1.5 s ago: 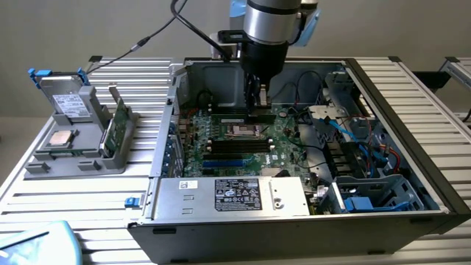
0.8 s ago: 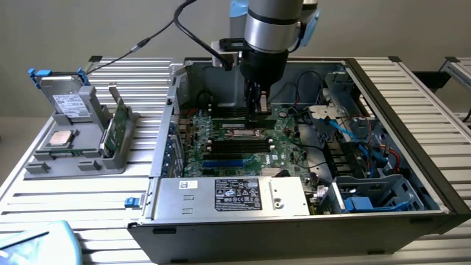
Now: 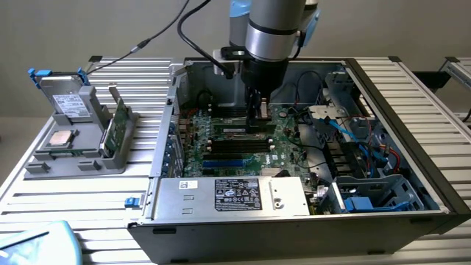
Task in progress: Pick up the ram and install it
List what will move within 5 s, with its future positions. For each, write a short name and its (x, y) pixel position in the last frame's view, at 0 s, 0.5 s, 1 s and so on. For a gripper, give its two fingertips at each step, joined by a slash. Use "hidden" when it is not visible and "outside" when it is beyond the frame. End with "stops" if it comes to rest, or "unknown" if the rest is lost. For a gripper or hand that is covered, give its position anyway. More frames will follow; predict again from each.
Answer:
green RAM stick: (244, 130) (244, 132) (243, 134) (243, 137) (242, 139) (242, 140) stops
gripper: (250, 129)/(251, 130) (250, 131)/(250, 133) (250, 134)/(250, 135) (249, 136)/(250, 138) (249, 138)/(249, 140) (249, 139)/(249, 140) stops

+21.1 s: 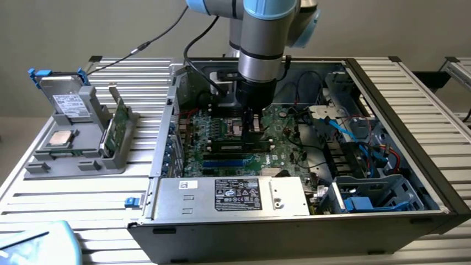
gripper: (246, 142)/(247, 146) (245, 139)/(247, 148) (245, 134)/(247, 144) (243, 130)/(246, 141) (243, 131)/(246, 141) (244, 134)/(245, 138) (244, 136)/(244, 136) (244, 136)/(244, 136) (244, 136)/(244, 136) (245, 136)/(245, 136) (252, 137)/(252, 137)

